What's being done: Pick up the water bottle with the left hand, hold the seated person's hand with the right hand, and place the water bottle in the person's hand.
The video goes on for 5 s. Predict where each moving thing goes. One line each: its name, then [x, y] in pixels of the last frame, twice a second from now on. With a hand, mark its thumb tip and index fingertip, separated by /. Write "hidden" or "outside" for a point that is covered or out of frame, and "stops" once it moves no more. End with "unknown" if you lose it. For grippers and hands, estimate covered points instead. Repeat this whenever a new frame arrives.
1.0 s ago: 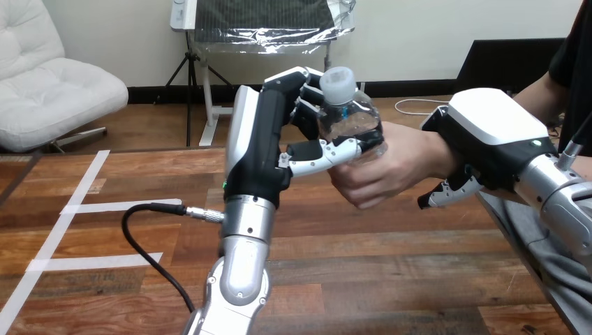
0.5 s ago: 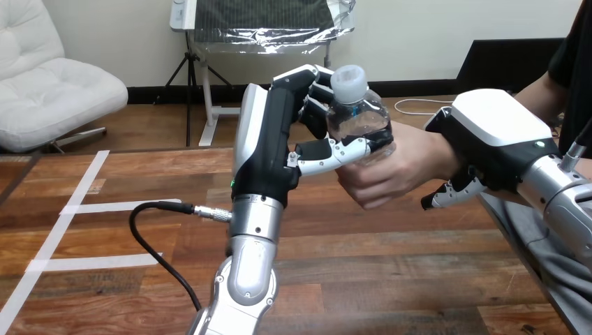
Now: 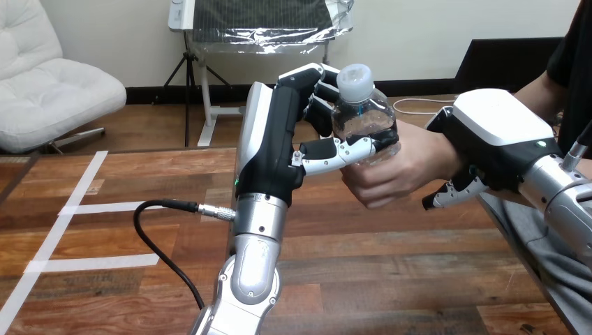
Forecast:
clear plastic water bottle: [366, 130] [368, 130] [369, 131] [374, 133] [375, 136] [369, 140] [368, 149] [367, 169] [364, 190] [363, 205] [363, 217]
left robot hand: [396, 136]/[352, 79] [398, 136]/[354, 79] [399, 137]/[356, 80] [404, 140]/[364, 81] [413, 143]/[378, 77] [424, 140]/[384, 63] [432, 135]/[380, 47] [427, 138]/[375, 48] [404, 145]/[353, 59] [359, 150]/[316, 75] [319, 155]/[284, 90]
right robot hand: [425, 204]/[418, 136] [425, 205]/[418, 136] [426, 206]/[419, 137] [425, 207]/[409, 132] [417, 209]/[391, 125] [413, 214]/[386, 127] [411, 222]/[384, 133] [407, 228]/[380, 139] [400, 218]/[377, 135] [388, 194]/[373, 122] [379, 175]/[370, 112]
person's hand: [364, 127]/[342, 167] [366, 127]/[344, 167] [367, 128]/[345, 168] [371, 129]/[348, 169] [368, 129]/[349, 168] [356, 130]/[343, 166] [356, 139]/[342, 175] [360, 161]/[345, 193] [362, 179]/[344, 208] [363, 192]/[345, 222] [365, 204]/[346, 233]

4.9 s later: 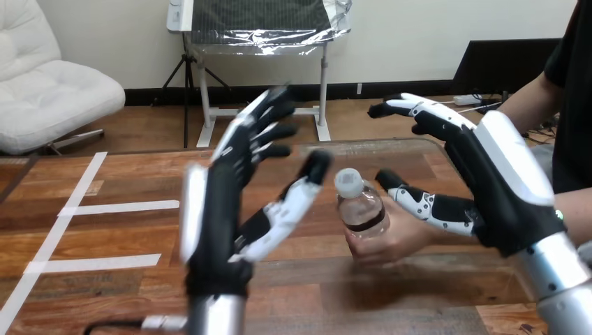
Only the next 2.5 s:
clear plastic water bottle: [363, 217] [366, 217] [370, 218] [373, 218] stops
left robot hand: [323, 154]/[287, 88] [305, 163]/[272, 98] [288, 171]/[257, 107] [276, 183]/[247, 120] [272, 197]/[243, 138] [268, 209]/[240, 152]
right robot hand: [378, 175]/[369, 112] [384, 176]/[376, 113] [389, 178]/[383, 114] [391, 180]/[386, 117] [387, 183]/[381, 121] [384, 186]/[377, 125]
person's hand: [364, 204]/[346, 232] [366, 208]/[347, 234] [367, 212]/[348, 235] [369, 214]/[350, 235] stops

